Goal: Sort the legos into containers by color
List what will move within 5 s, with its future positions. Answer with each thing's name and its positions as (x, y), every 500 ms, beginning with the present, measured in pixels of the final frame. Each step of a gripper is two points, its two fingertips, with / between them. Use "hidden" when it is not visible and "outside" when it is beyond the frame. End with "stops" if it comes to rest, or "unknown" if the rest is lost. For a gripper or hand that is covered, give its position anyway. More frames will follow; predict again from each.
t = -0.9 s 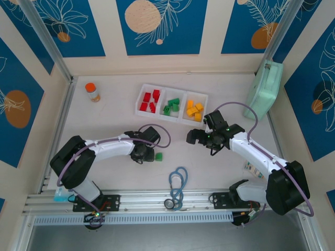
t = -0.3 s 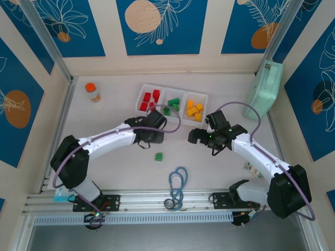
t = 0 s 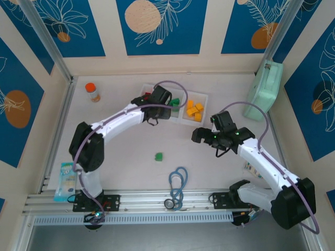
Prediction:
robot's left gripper: (159, 111)/(166, 112) (169, 99)/(175, 99) (169, 99)/(180, 99) (164, 101)/(178, 101) (151, 131)/(169, 134) (151, 154)/(164, 156) (151, 156)/(162, 158) (154, 155)/(160, 156) (155, 144)/(160, 145) (159, 101)/(164, 101) (167, 96)/(172, 97)
robot's right gripper: (196, 138)/(213, 142) (207, 139)/(224, 146) (207, 140)/(224, 146) (207, 140)/(224, 147) (203, 139)/(219, 146) (201, 138)/(217, 145) (201, 138)/(216, 145) (201, 135)/(216, 143) (203, 134)/(218, 142) (212, 135)/(227, 145) (215, 135)/(229, 145)

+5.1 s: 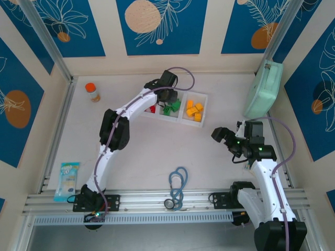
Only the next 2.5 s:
robot's left gripper: (166, 96)/(173, 97) (156, 97)/(172, 100) (125, 116)/(143, 123) (95, 127)/(115, 127) (91, 127)/(110, 125) (97, 119)/(115, 119)
robot's right gripper: (214, 135)/(228, 145) (211, 132)/(224, 140) (197, 131)/(214, 127) (211, 123)/(229, 123) (213, 117)/(230, 117) (213, 117)/(230, 117)

